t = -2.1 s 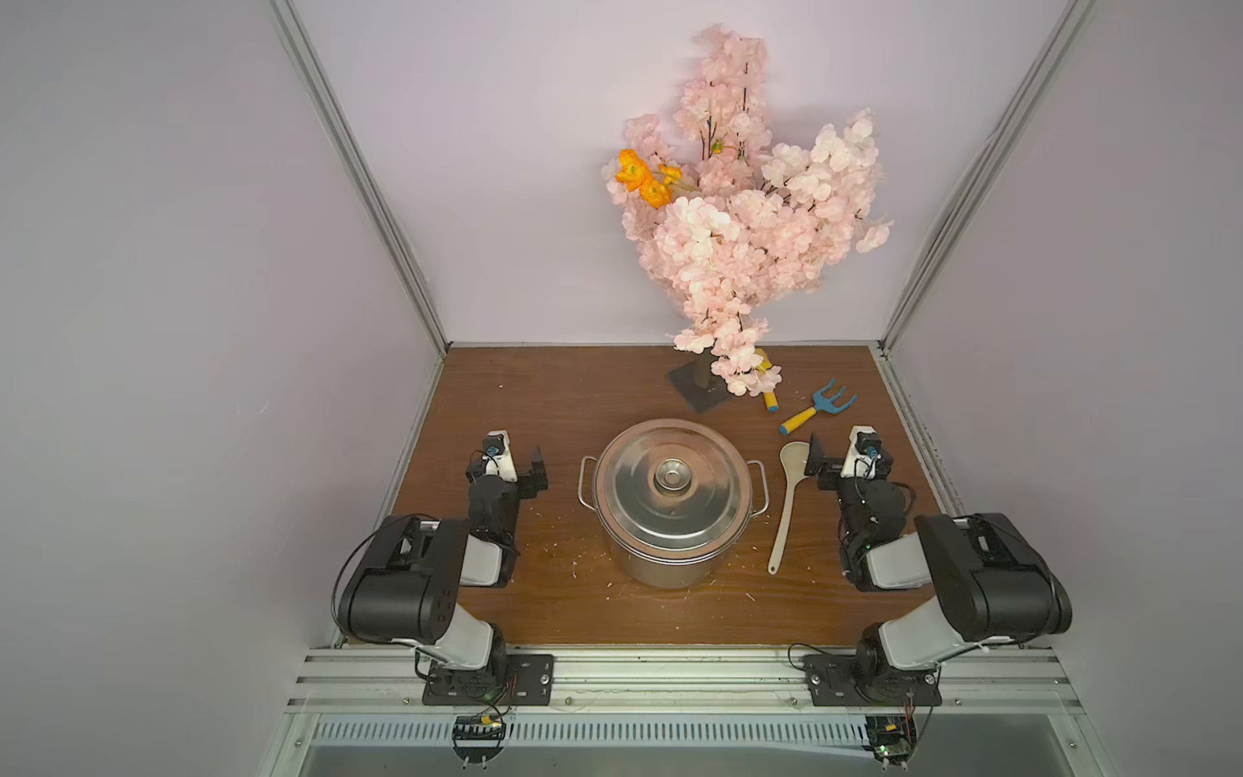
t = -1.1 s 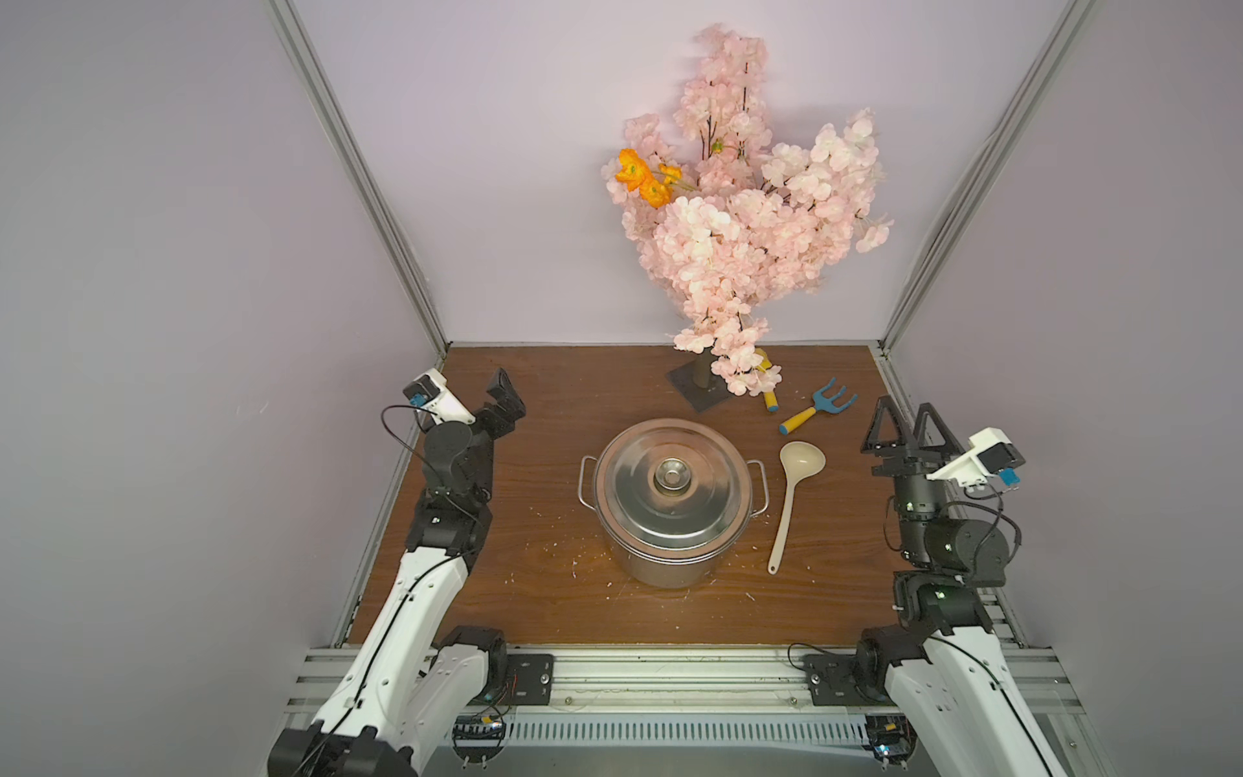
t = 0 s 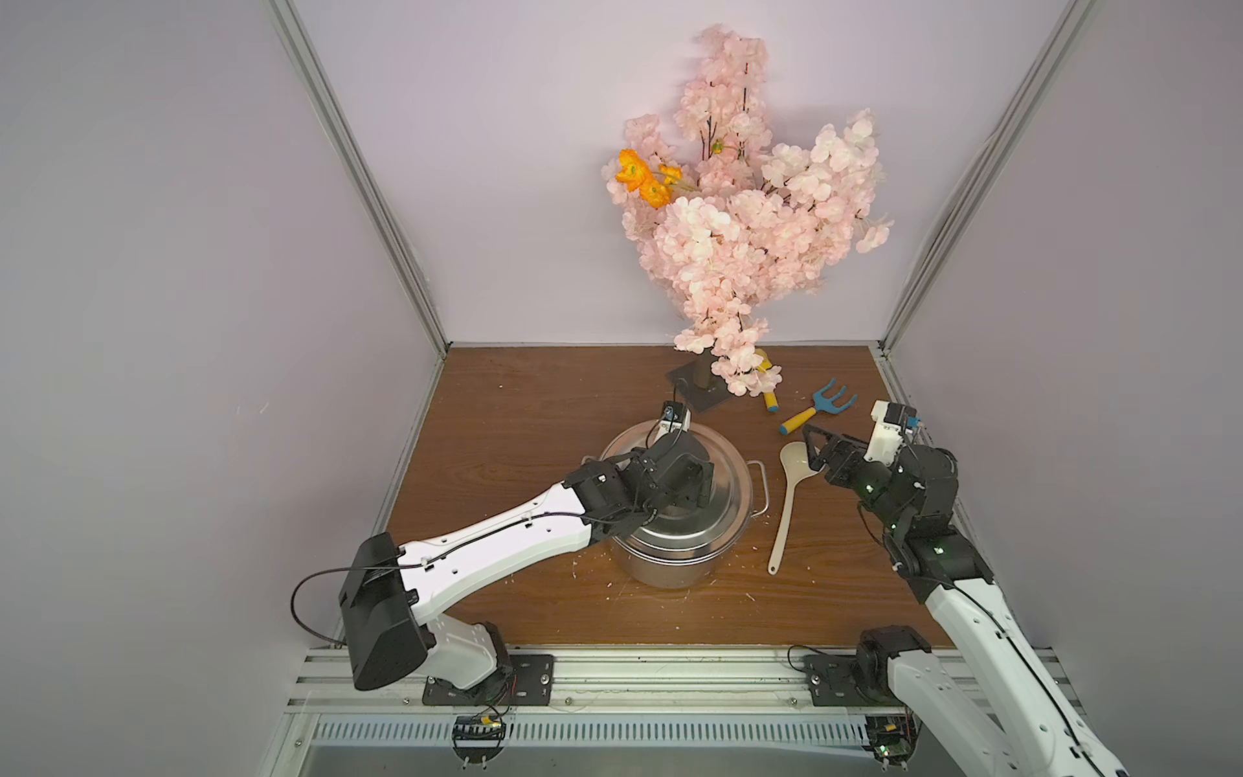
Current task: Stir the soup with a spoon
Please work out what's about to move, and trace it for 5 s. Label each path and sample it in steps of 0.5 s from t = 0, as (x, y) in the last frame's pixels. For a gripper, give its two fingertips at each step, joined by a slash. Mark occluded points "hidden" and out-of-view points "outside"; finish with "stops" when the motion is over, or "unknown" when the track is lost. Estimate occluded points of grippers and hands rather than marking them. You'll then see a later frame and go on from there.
steel pot lid: (672, 488) (672, 488) (672, 488) (672, 488) (672, 487) (667, 465) (600, 426) (511, 434) (509, 474) (517, 490) (517, 490)
left gripper: (709, 472)/(674, 462) (717, 490)/(678, 472) (705, 490)/(658, 466) (688, 482)/(664, 468) (684, 479)/(664, 467) (679, 457)/(659, 445) (614, 416)/(592, 407) (524, 422)/(503, 416) (520, 466)/(500, 460) (528, 479)/(504, 473) (542, 465)/(502, 459)
right gripper: (806, 429)/(833, 435) (802, 433)/(829, 437) (798, 437)/(825, 441) (798, 437)/(825, 441) (798, 438)/(825, 442) (799, 441)/(825, 444) (800, 450)/(822, 455) (800, 466)/(813, 477) (797, 481)/(803, 501) (788, 498)/(796, 519) (779, 507)/(786, 526)

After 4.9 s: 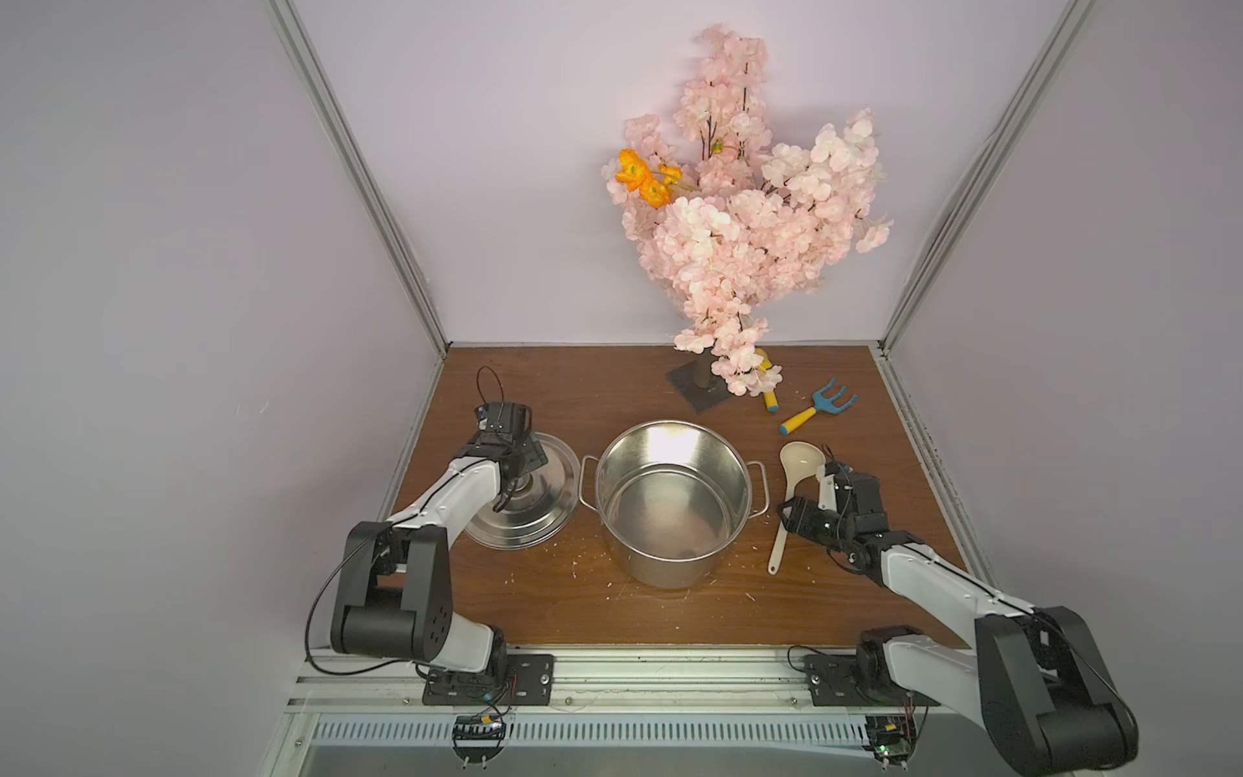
cream ladle: (792, 495) (784, 493) (796, 472) (806, 418) (787, 420) (743, 415) (694, 406) (635, 400) (626, 403) (617, 407) (613, 410)
left gripper: (540, 468)/(499, 462) (550, 454)/(514, 446) (581, 443)/(557, 429) (668, 433)/(647, 422) (755, 482)/(734, 466) (769, 489)/(759, 474) (734, 480)/(728, 468) (691, 459)/(685, 450) (679, 451)/(673, 442) (667, 443)/(661, 435) (662, 439)/(656, 431)
right gripper: (779, 507)/(787, 528) (779, 506)/(782, 517) (790, 484)/(794, 491) (792, 431)/(794, 439) (771, 437)/(771, 445) (733, 437)/(733, 445) (729, 440)/(730, 452) (730, 455)/(732, 470) (711, 464)/(712, 478) (691, 474)/(691, 486) (682, 478)/(680, 490)

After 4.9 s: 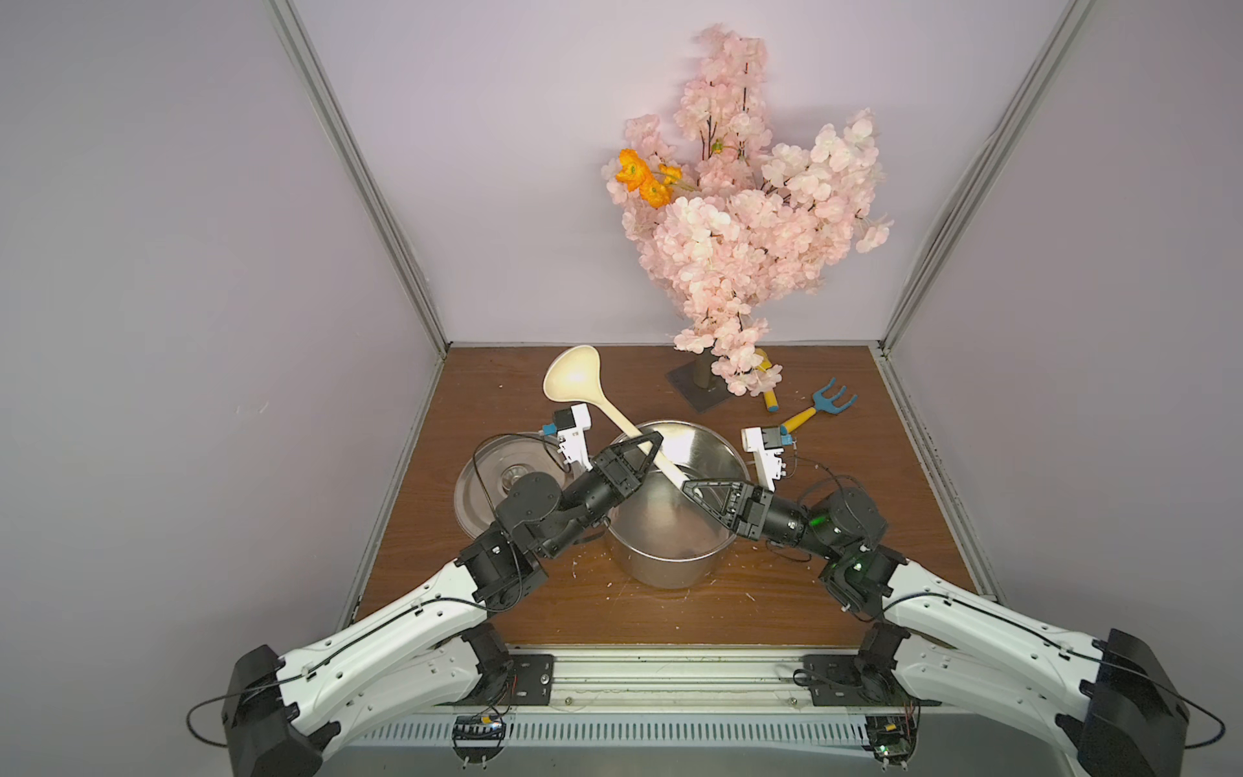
cream ladle: (612, 410) (616, 410) (612, 414) (628, 411) (644, 407) (663, 430) (692, 467) (683, 495) (700, 505) (684, 499) (698, 502)
left gripper: (662, 439)/(656, 431) (662, 439)/(656, 431) (658, 439)/(653, 431) (658, 439)/(649, 431) (658, 439)/(646, 431) (621, 451)/(606, 443) (594, 481)/(582, 463) (590, 492)/(584, 476) stops
right gripper: (684, 478)/(682, 490) (676, 480)/(674, 490) (664, 470)/(662, 478) (676, 460)/(674, 468) (688, 451)/(687, 458) (706, 458)/(705, 467) (728, 477)/(728, 486) (709, 497)/(709, 506) (714, 506)/(712, 516) (696, 501)/(694, 511) (709, 505)/(707, 515)

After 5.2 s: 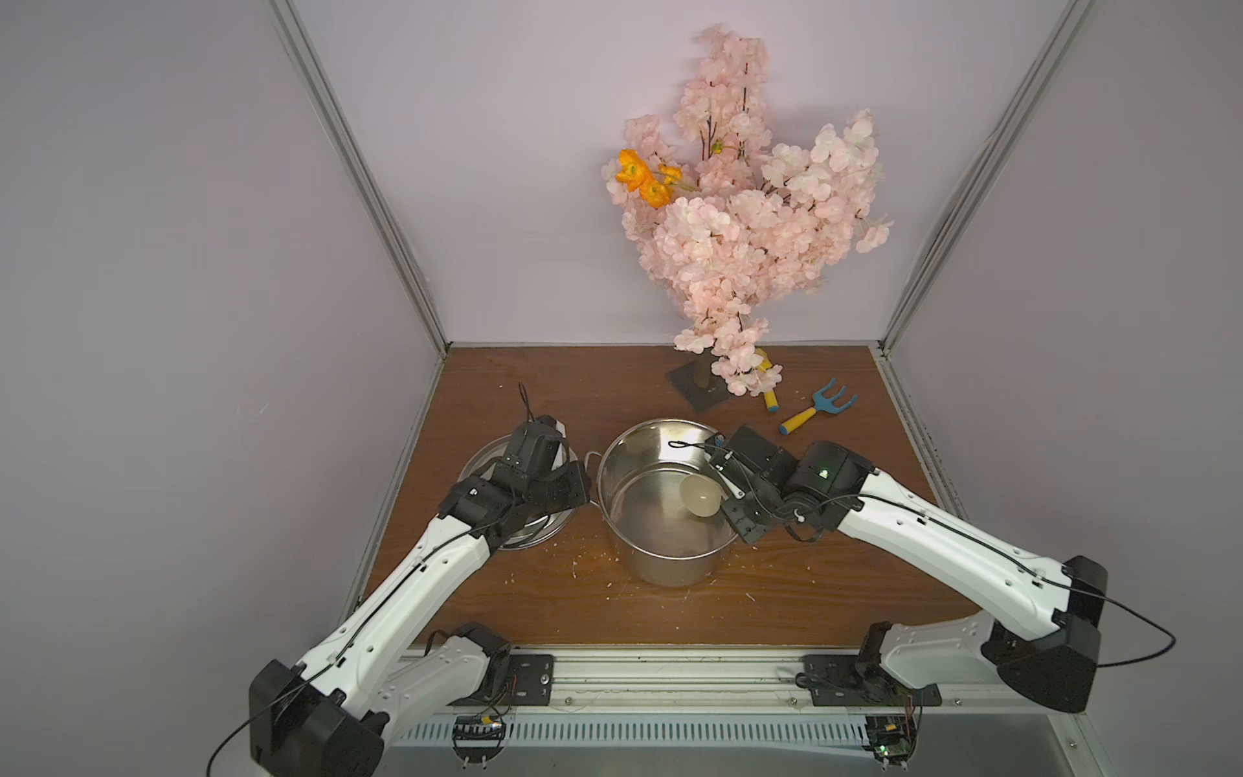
cream ladle: (723, 507) (667, 513) (698, 507) (712, 503) (695, 523) (695, 482) (676, 521) (699, 497) (693, 483) (694, 479) (678, 497)
right gripper: (732, 511)/(730, 521) (677, 514)/(675, 524) (707, 508)/(705, 518) (722, 504)/(721, 514) (713, 523)/(711, 532) (705, 482)/(703, 491) (693, 520)/(691, 530) (712, 498)/(710, 508) (705, 483)/(703, 492) (707, 477)/(705, 487) (692, 494)/(690, 504)

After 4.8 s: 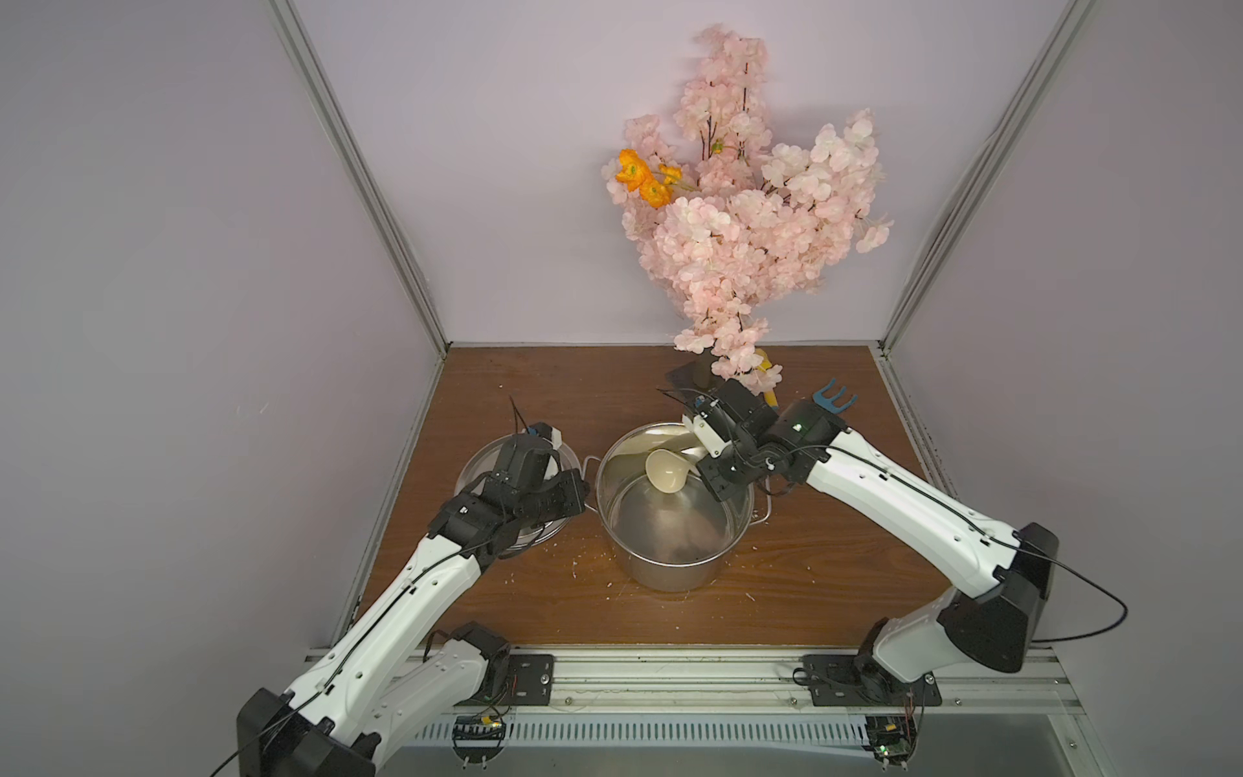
cream ladle: (695, 476) (661, 517) (677, 494) (694, 503) (705, 494) (680, 506) (696, 504) (715, 497) (721, 496) (680, 490) (703, 494)
right gripper: (709, 474)/(707, 484) (676, 513)/(674, 523) (693, 493)/(691, 502) (710, 504)/(708, 513) (718, 496)/(716, 506) (695, 505)/(693, 515) (708, 505)/(706, 515) (724, 499)/(722, 508) (729, 498)/(727, 507) (693, 489)/(691, 499) (714, 493)/(712, 503)

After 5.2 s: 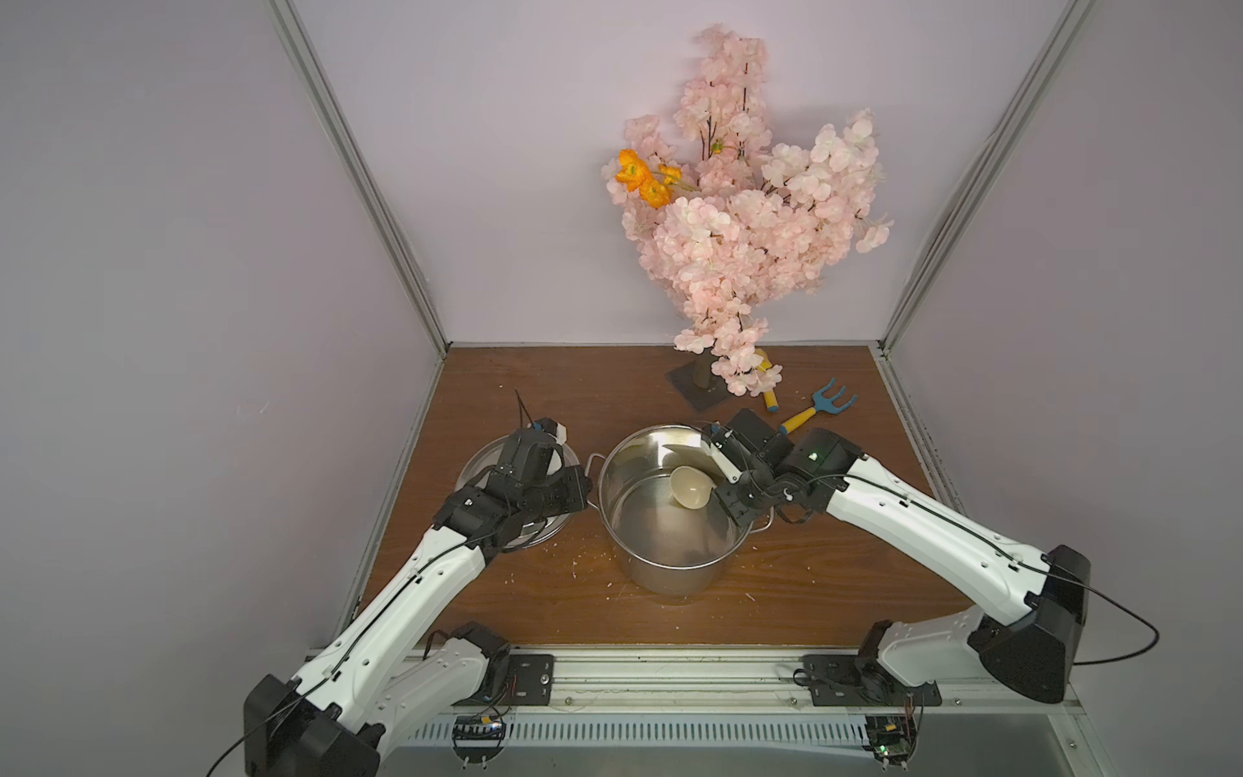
cream ladle: (715, 495) (688, 508) (682, 527) (685, 531) (690, 525) (699, 485) (670, 534) (720, 499) (682, 510) (693, 517) (695, 495)
right gripper: (724, 495)/(723, 505) (702, 507)/(700, 517) (697, 525)/(695, 535) (699, 529)/(697, 539) (703, 523)/(701, 533) (711, 483)/(709, 493) (686, 532)/(684, 542) (732, 501)/(730, 511) (698, 509)/(696, 519) (713, 519)/(711, 529) (719, 499)/(717, 509)

